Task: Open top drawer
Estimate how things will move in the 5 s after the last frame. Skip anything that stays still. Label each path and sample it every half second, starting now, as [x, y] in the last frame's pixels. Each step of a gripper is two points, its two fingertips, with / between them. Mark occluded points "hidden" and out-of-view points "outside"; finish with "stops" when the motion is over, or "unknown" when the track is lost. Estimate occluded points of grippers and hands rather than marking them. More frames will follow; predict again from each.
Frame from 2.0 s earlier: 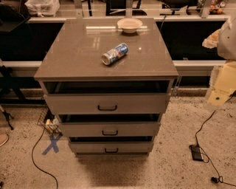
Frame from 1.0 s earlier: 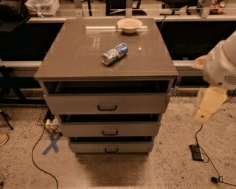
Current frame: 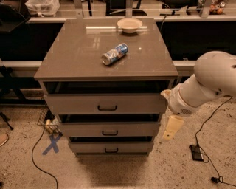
grey drawer with black handle: [107, 98] [107, 98] [107, 98] [107, 98] [107, 98] [107, 99] [107, 101] [107, 103] [107, 104] [107, 105] [107, 108]
robot gripper with yellow fingers: [161, 93]/[165, 139] [154, 91]/[157, 136] [147, 89]/[148, 132] [143, 88]/[143, 128] [138, 85]/[136, 123] [136, 89]/[133, 118] [135, 94]/[133, 110] [135, 97]/[133, 111] [135, 99]/[134, 113] [135, 103]/[134, 116] [137, 109]/[136, 122]

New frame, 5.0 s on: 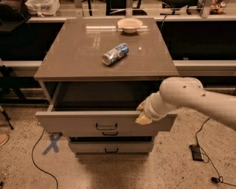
grey drawer with black handle: [107, 108] [106, 110] [106, 110] [106, 110] [106, 110] [106, 110] [106, 110] [106, 112] [106, 113] [105, 122] [105, 124]
robot gripper with yellow fingers: [137, 109]/[136, 122] [137, 112]/[137, 125] [137, 113]/[137, 126] [138, 110]/[137, 128] [142, 102]/[138, 135] [141, 102]/[140, 139] [140, 103]/[143, 144] [142, 111]/[145, 143] [145, 120]/[147, 143] [144, 133]/[147, 146] [144, 138]/[147, 152]

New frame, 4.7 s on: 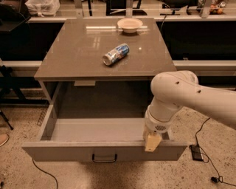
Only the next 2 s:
robot gripper with yellow fingers: [144, 137]/[148, 151] [144, 139]/[147, 152] [146, 140]/[148, 155] [149, 140]/[151, 159] [152, 141]/[153, 162]

